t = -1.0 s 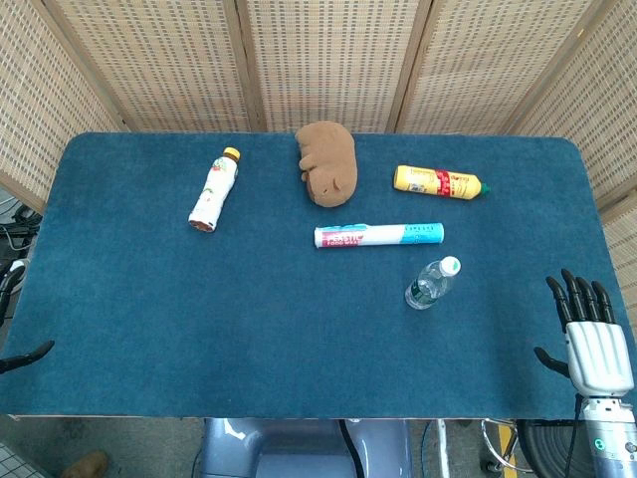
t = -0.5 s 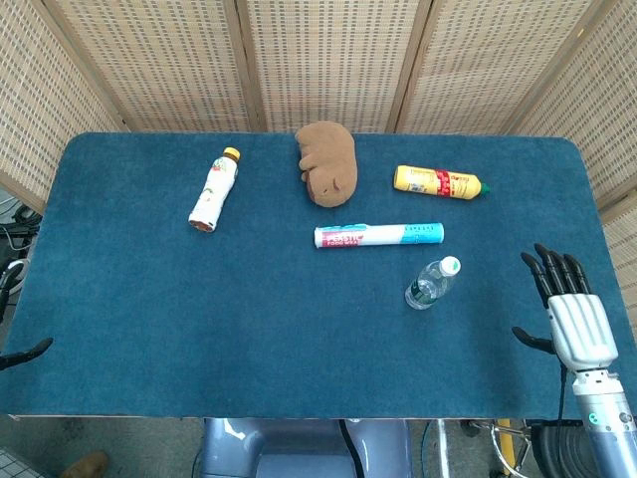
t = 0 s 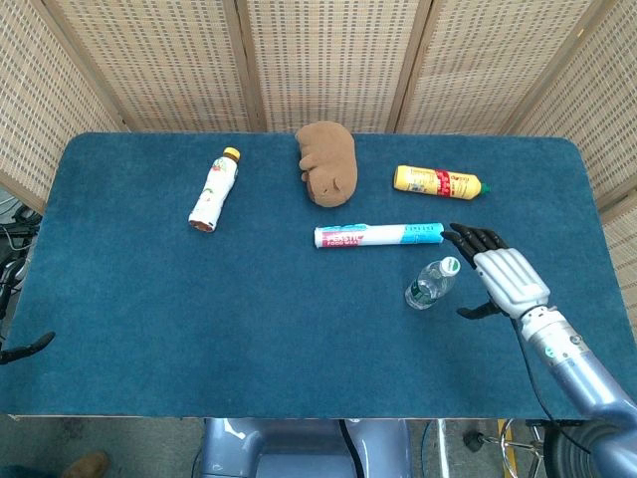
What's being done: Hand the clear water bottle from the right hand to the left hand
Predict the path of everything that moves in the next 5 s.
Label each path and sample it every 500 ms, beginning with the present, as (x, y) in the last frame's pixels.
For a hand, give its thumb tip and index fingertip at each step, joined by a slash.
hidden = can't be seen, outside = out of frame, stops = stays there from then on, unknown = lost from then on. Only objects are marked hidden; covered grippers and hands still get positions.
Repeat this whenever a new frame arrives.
clear water bottle: (431, 284) (431, 284) (431, 284) (430, 285) (412, 274) (358, 261) (321, 257) (307, 258) (297, 257) (301, 259) (302, 260)
left robot hand: (54, 334)/(24, 259) (50, 332)/(19, 257) (51, 332)/(20, 257) (52, 332)/(22, 257) (63, 326)/(37, 252) (137, 304)/(131, 227) (223, 296)/(226, 220) (275, 294)/(276, 220) (305, 296)/(302, 223) (308, 282)/(302, 235) (309, 280)/(304, 233)
right robot hand: (458, 311)/(442, 233) (433, 305)/(411, 237) (436, 301)/(417, 250) (437, 297)/(427, 261) (422, 287)/(413, 253) (368, 272)/(357, 236) (330, 269)/(317, 232) (314, 269)/(301, 233) (304, 268)/(291, 230) (311, 268)/(298, 232) (313, 271)/(280, 191)

